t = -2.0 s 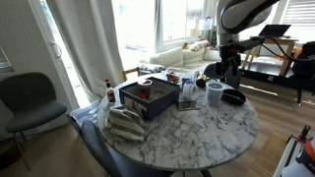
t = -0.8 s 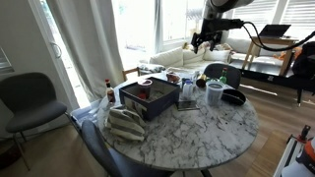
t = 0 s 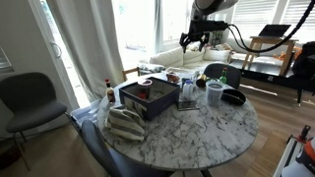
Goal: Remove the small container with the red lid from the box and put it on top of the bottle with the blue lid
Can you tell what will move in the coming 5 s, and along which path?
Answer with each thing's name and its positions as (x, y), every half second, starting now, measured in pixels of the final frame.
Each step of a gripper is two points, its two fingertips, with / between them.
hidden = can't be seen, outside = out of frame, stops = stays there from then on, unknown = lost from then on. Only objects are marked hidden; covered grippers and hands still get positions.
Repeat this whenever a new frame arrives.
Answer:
small container with red lid: (142, 98) (142, 98) (142, 98) (142, 98) (142, 98) (142, 98) (142, 98) (142, 98) (142, 98) (139, 92) (144, 83)
gripper: (199, 51)/(185, 53) (180, 65)/(166, 65) (177, 68)/(162, 67) (163, 90)/(148, 90) (159, 90)/(145, 90) (154, 93)/(140, 94) (150, 94)/(137, 94) (148, 94)/(136, 94) (145, 95)/(138, 96) (143, 92)/(136, 93) (148, 82)/(141, 83)

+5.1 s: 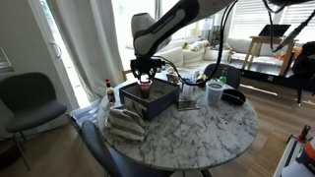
small container with red lid: (145, 82) (145, 80) (157, 76) (163, 71) (185, 60) (193, 56) (192, 57) (191, 59) (191, 62) (191, 67) (192, 70)
gripper: (149, 82)/(141, 82) (150, 80)/(142, 80) (162, 77)/(154, 76) (166, 73)/(158, 72) (195, 58)/(187, 57) (197, 59)/(189, 57) (197, 58)/(189, 57) (195, 61)/(188, 59) (195, 65)/(189, 63) (195, 70)/(188, 68) (196, 72)/(190, 70)

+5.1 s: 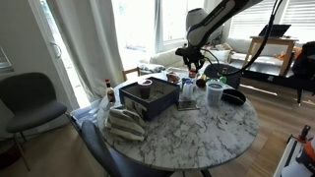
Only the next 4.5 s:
small container with red lid: (192, 71) (190, 73) (190, 74) (189, 75) stops
gripper: (197, 72)/(190, 71) (194, 74)/(188, 72) (194, 74)/(189, 72) (193, 74)/(187, 72) (192, 75)/(187, 72) (192, 76)/(187, 73) (192, 76)/(186, 73) (192, 76)/(187, 74) (193, 76)/(186, 73) (193, 72)/(182, 67)

